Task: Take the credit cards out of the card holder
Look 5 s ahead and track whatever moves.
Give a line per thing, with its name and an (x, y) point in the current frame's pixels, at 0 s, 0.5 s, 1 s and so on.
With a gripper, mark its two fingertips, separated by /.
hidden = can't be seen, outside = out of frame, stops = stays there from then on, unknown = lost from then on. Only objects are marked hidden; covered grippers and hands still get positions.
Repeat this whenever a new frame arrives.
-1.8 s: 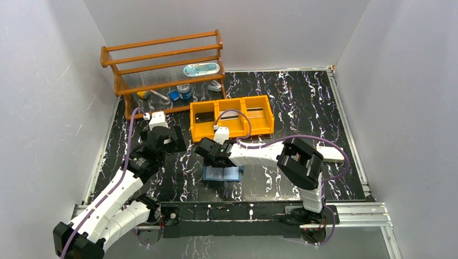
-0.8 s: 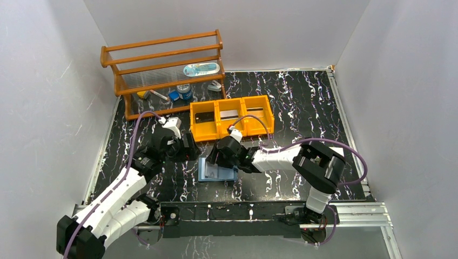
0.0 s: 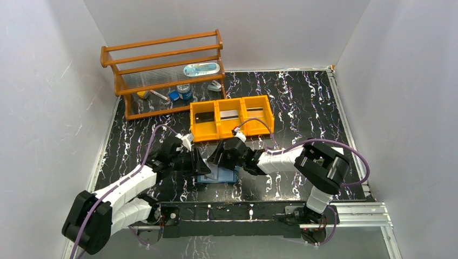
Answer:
grey card with black stripe: (211, 170) (211, 172) (216, 172) (220, 171) stops
left gripper: (211, 172)/(203, 174) (213, 172)/(205, 173) (222, 171)/(212, 173) (222, 169)/(214, 170) (217, 166)/(209, 168) (217, 169)/(209, 171) (216, 171)/(208, 173) (215, 172)/(207, 174) (214, 172)/(207, 174) (214, 172)/(207, 174) (218, 173)/(211, 174)
right gripper: (208, 160)/(217, 167) (208, 161)/(218, 167) (218, 158)/(229, 166) (226, 157)/(236, 165) (227, 158)/(235, 165) (226, 160)/(233, 167) (225, 163)/(232, 169) stops

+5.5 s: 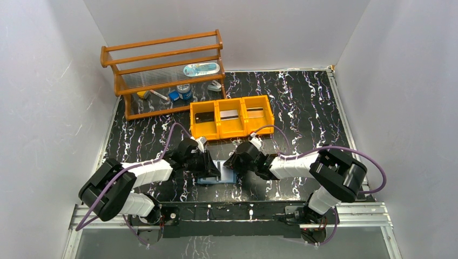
grey card with black stripe: (223, 170) (224, 170) (224, 170) (223, 169) (222, 169) (217, 166) (212, 162) (207, 156) (207, 154) (209, 150) (214, 150)
left gripper: (220, 175)/(213, 176) (220, 175)/(215, 176) (219, 174)/(215, 175) (218, 173)/(214, 174) (217, 171)/(214, 172) (214, 169)/(211, 170) (209, 164)/(207, 166) (205, 160)/(203, 161) (204, 158)/(202, 159) (207, 154)/(205, 155) (211, 155)/(209, 157)
right gripper: (223, 165)/(230, 170) (224, 165)/(231, 170) (226, 165)/(233, 170) (225, 166)/(232, 170) (223, 165)/(230, 170) (223, 165)/(230, 170) (219, 158)/(228, 163) (219, 164)/(226, 168) (222, 162)/(230, 167) (225, 157)/(238, 165) (227, 152)/(238, 161)

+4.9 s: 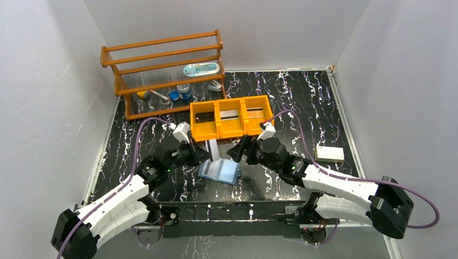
grey card with black stripe: (213, 150) (222, 155) (228, 157) (232, 156) (232, 155) (234, 155) (240, 150) (243, 140) (241, 120) (235, 115) hidden
left gripper: (210, 155)/(208, 157) (219, 159)/(218, 161) (225, 161)/(224, 163) (230, 160)/(228, 162) (229, 159)/(228, 162) (230, 158)/(229, 162) (221, 148)/(211, 158) (198, 153)/(196, 160) (189, 148)/(182, 151) (186, 149)/(178, 152) (185, 150)/(176, 152)
right gripper: (227, 152)/(238, 161) (230, 153)/(239, 159) (231, 154)/(237, 159) (233, 155)/(236, 157) (235, 155)/(236, 157) (235, 155)/(237, 156) (241, 150)/(243, 152) (243, 140)/(245, 142) (241, 119)/(242, 122) (233, 113)/(235, 116) (227, 116)/(230, 118)

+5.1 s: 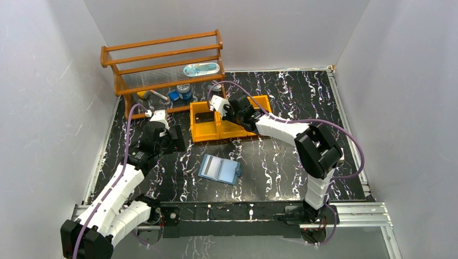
left gripper: (185, 150)/(176, 152) (180, 148)/(172, 150) (177, 147)/(168, 148) (177, 147)/(168, 148) (176, 147)/(168, 148) (178, 147)/(170, 148) (185, 149)/(176, 151) (199, 154)/(191, 157) (206, 160)/(197, 161) (212, 166)/(203, 165) (214, 170)/(206, 169)
right gripper: (227, 117)/(229, 119) (224, 118)/(226, 120) (223, 119)/(225, 122) (222, 118)/(225, 122) (222, 116)/(226, 121) (221, 113)/(227, 120) (221, 117)/(229, 127) (220, 155)/(230, 158) (214, 162)/(224, 166) (216, 166)/(222, 169) (217, 165)/(222, 169)

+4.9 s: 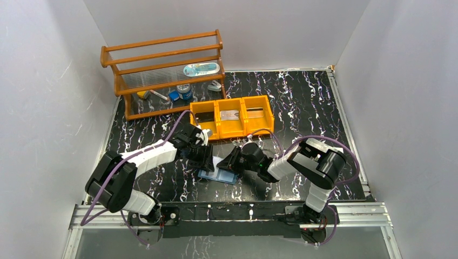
grey card with black stripe: (213, 168) (213, 168) (213, 168) (214, 170) (215, 172) (217, 174) (217, 175) (219, 174) stops
left gripper: (214, 170)/(206, 169) (214, 170)/(207, 169) (213, 170)/(207, 169) (215, 169)/(208, 168) (218, 171)/(210, 170) (217, 173)/(210, 172) (215, 174)/(209, 173) (213, 174)/(208, 173) (214, 172)/(208, 171) (222, 172)/(214, 171) (218, 177)/(212, 177)
right gripper: (217, 165)/(222, 169) (217, 166)/(221, 169) (217, 167)/(219, 169) (218, 168)/(220, 170) (219, 170)/(221, 172) (219, 171)/(221, 173) (220, 172)/(222, 174) (221, 170)/(223, 172) stops

